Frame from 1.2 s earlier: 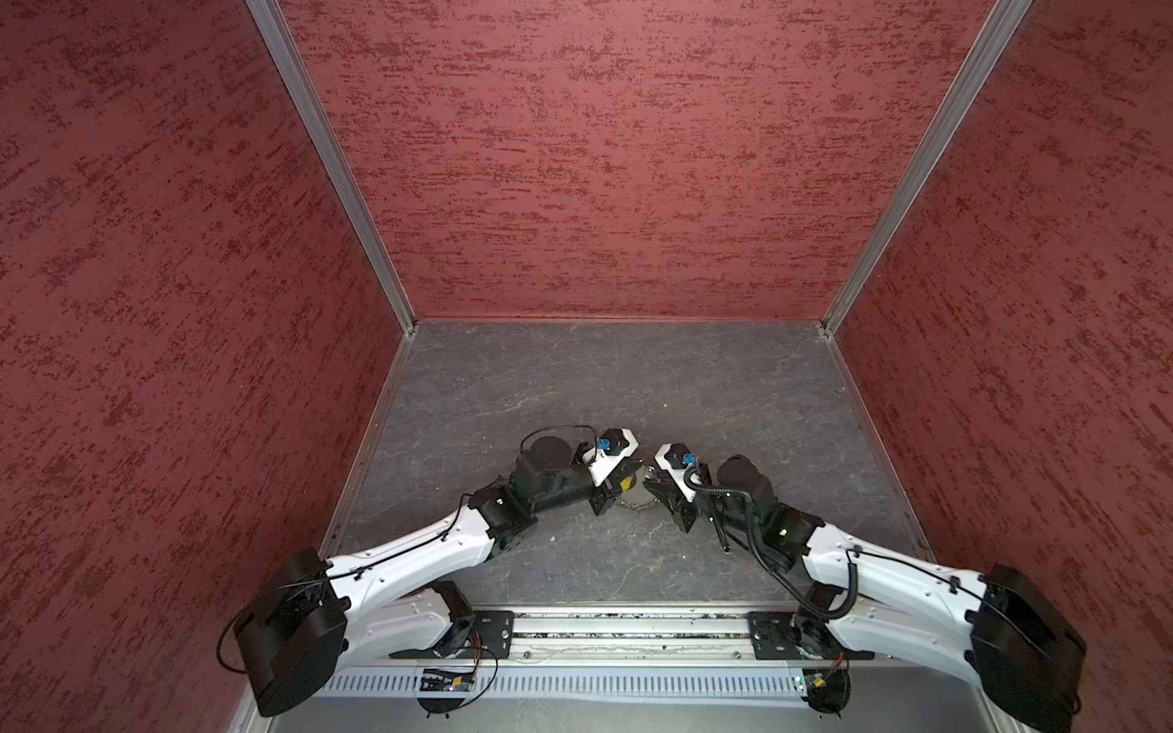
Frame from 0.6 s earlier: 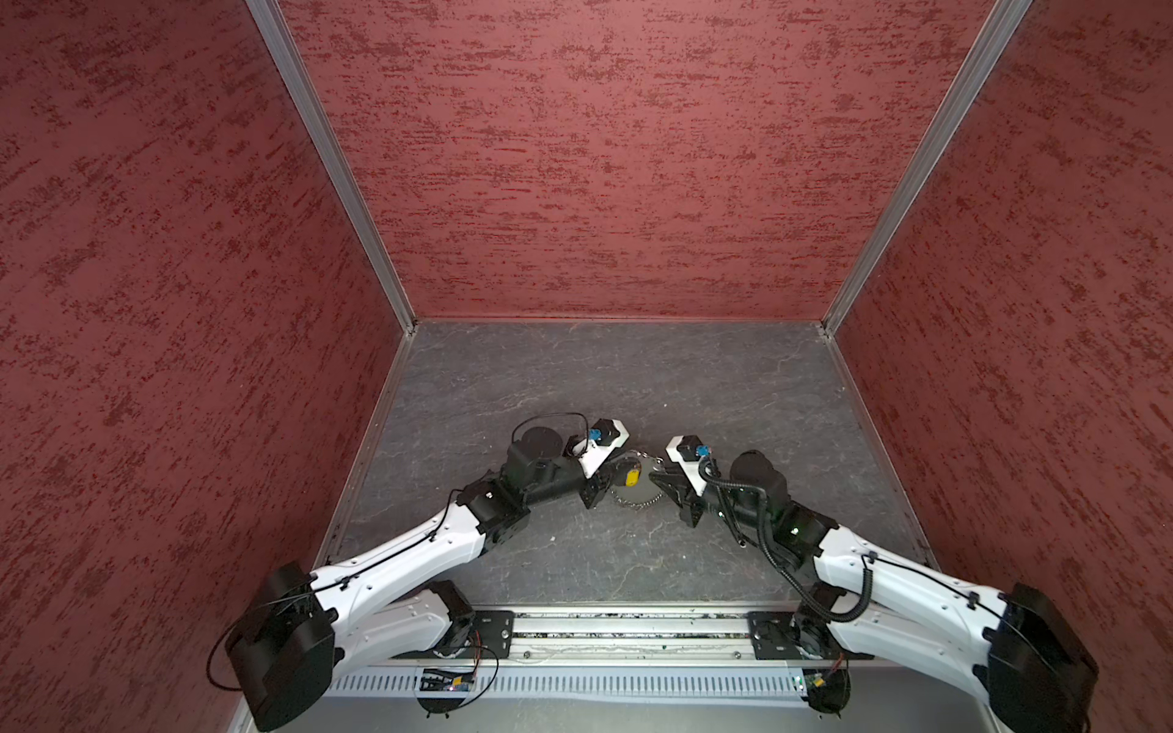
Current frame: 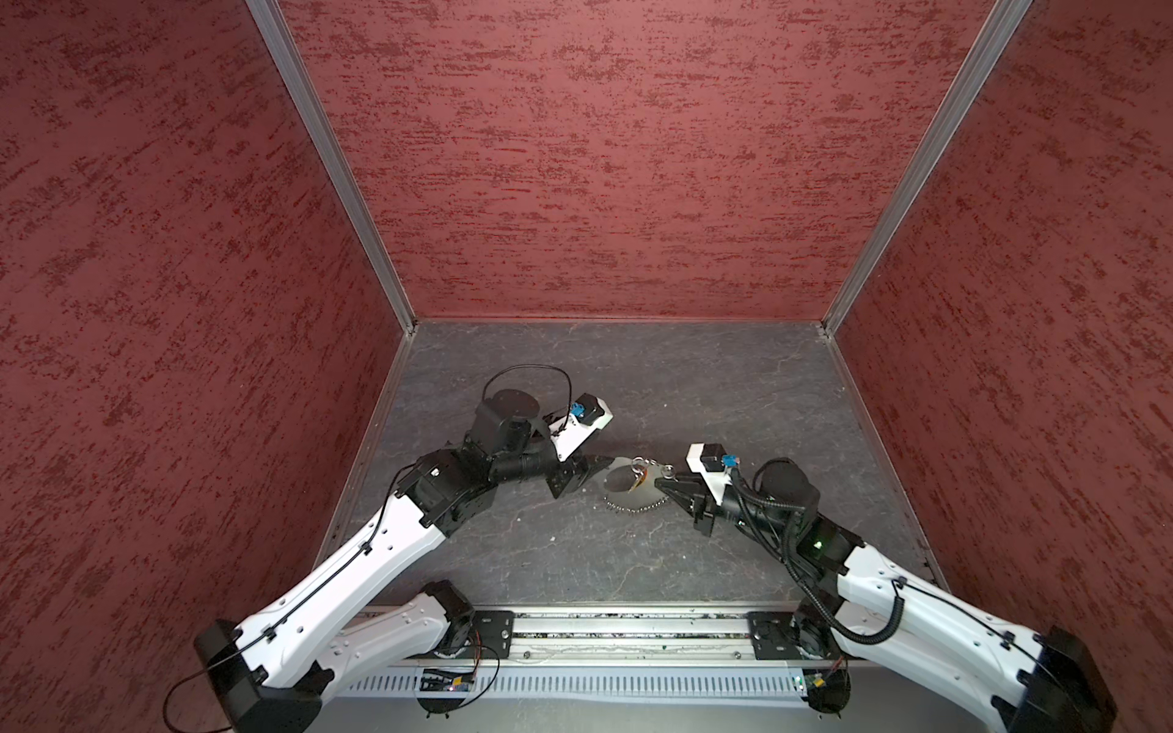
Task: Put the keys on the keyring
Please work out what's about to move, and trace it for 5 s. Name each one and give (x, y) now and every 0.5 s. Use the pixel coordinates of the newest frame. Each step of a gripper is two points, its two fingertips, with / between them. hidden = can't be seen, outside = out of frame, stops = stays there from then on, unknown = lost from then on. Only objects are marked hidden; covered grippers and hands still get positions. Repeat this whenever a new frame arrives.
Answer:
large metal keyring plate: (632, 484) (632, 493) (607, 483) (582, 473) (557, 464) (556, 447) (555, 430) hidden hidden (542, 421) (539, 421)
yellow-tagged key: (638, 476) hidden hidden hidden hidden hidden (590, 434) hidden hidden (591, 439) (586, 436)
robot's left gripper: (599, 436)/(612, 459) (605, 464)/(611, 486) (613, 489)/(613, 489) (565, 437)/(566, 438) (537, 456)/(537, 456) (530, 454)/(530, 455) (531, 429)/(531, 430) (576, 384)/(576, 385) (576, 411)/(576, 413) (538, 427)/(541, 440) (548, 407)/(574, 443)
robot's right gripper: (655, 482)/(657, 479) (655, 490)/(655, 486) (653, 492)/(654, 488) (665, 477)/(692, 447) (668, 470)/(699, 443) (672, 466)/(705, 439) (681, 463)/(719, 439) (687, 458)/(727, 437) (694, 455)/(737, 436) (693, 456)/(736, 436) (702, 444)/(748, 431)

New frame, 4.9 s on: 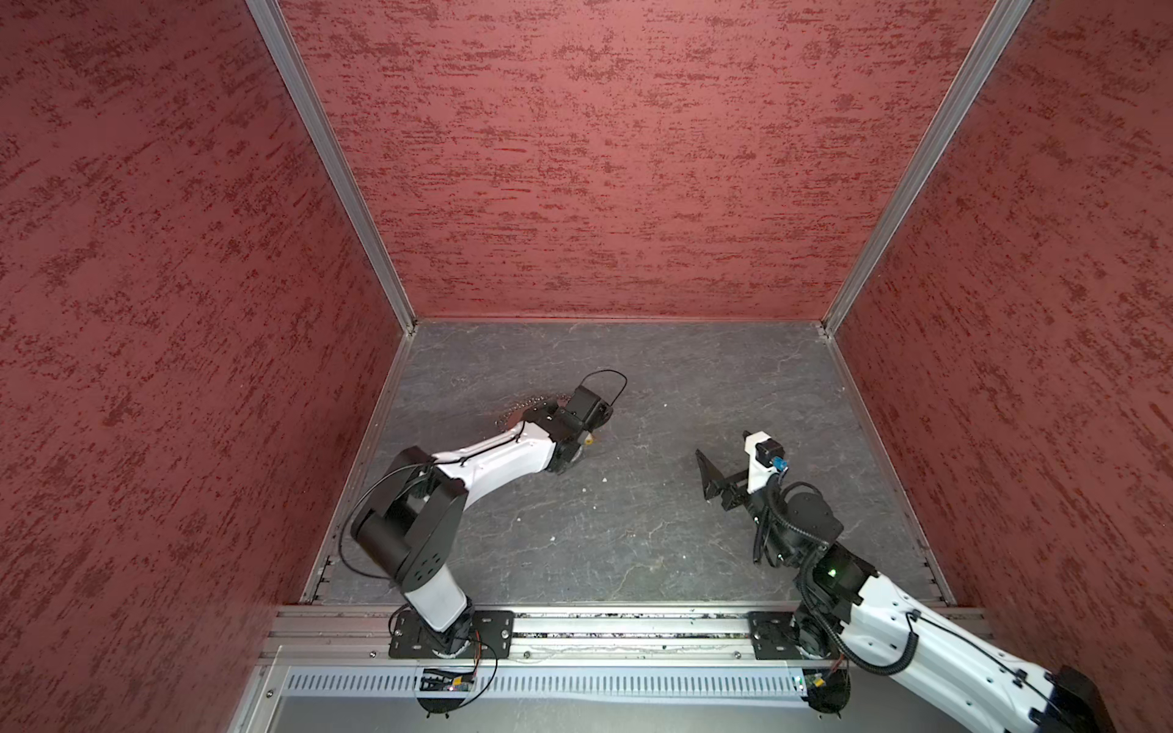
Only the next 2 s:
robot's left gripper: (540, 412)/(560, 449) (492, 393)/(539, 408) (452, 427)/(496, 427) (465, 410)/(506, 411) (463, 408)/(504, 408)
robot's right gripper: (698, 452)/(742, 435) (740, 418)/(793, 419) (758, 430)/(805, 432) (760, 409)/(805, 411) (772, 405)/(816, 413)

